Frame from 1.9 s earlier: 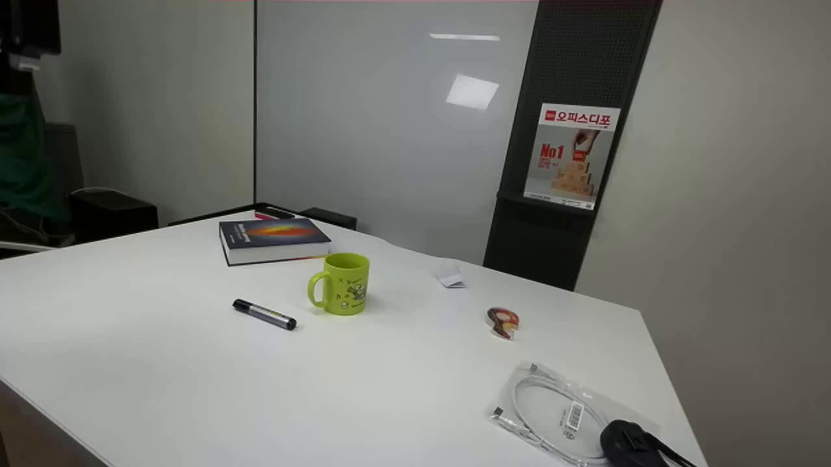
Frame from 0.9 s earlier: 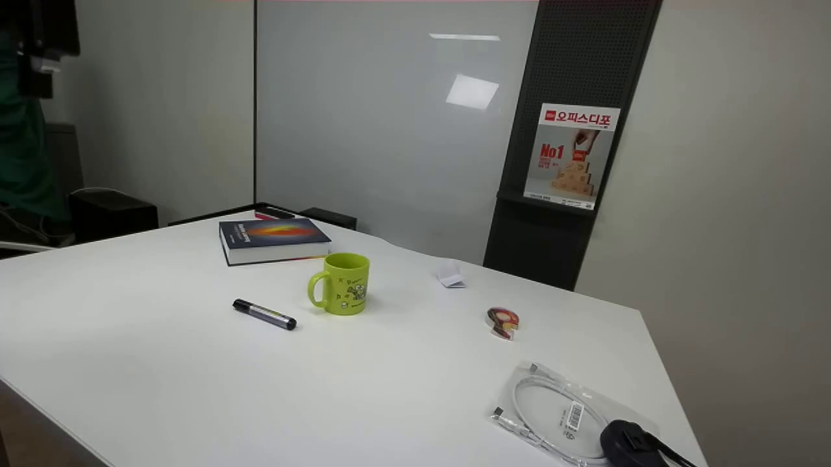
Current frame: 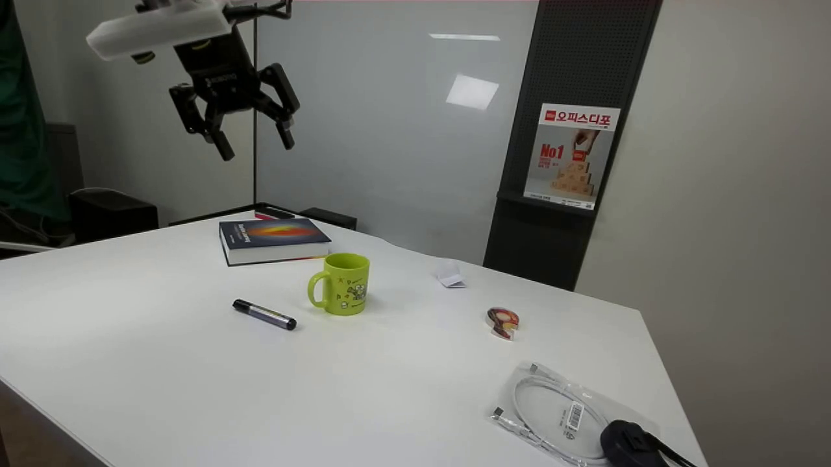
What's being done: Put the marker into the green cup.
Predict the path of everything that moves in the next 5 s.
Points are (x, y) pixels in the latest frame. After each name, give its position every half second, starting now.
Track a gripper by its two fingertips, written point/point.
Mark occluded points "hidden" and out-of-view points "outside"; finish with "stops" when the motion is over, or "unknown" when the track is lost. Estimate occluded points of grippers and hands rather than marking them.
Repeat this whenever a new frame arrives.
gripper: (287, 146)/(231, 156) (251, 178)/(188, 178) (257, 190)/(192, 187) (266, 200)/(202, 200) (276, 239)/(220, 249) (271, 250)/(220, 265) (267, 254)/(217, 270) (264, 276)/(219, 297) (276, 299)/(233, 321) (272, 316)/(248, 329) (272, 315)/(263, 320)

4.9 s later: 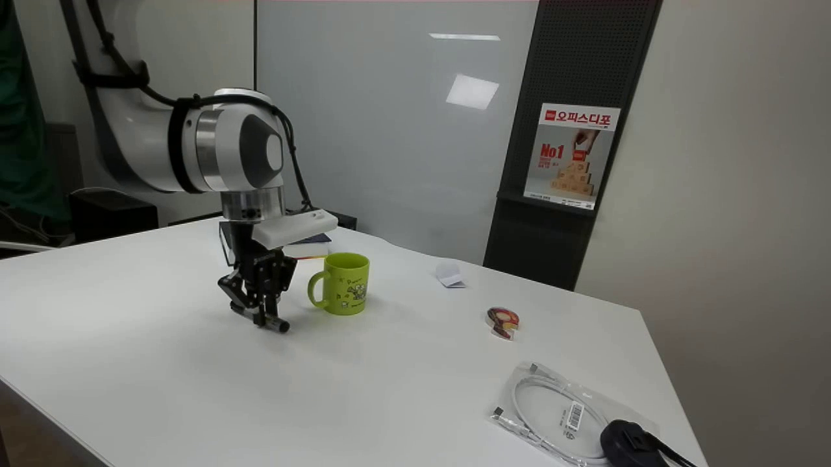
black and silver marker: (260, 317) (280, 256) (297, 202) (297, 198) (293, 221) (286, 223) (286, 231) (286, 227) (301, 225) (313, 227) (319, 232)
gripper: (270, 318)/(261, 323) (297, 272)/(287, 275) (306, 200)/(292, 200) (305, 201)/(290, 201) (295, 225)/(281, 223) (290, 226)/(277, 223) (288, 235)/(275, 232) (282, 234)/(272, 230) (303, 223)/(295, 219) (306, 231)/(300, 227) (315, 236)/(310, 231)

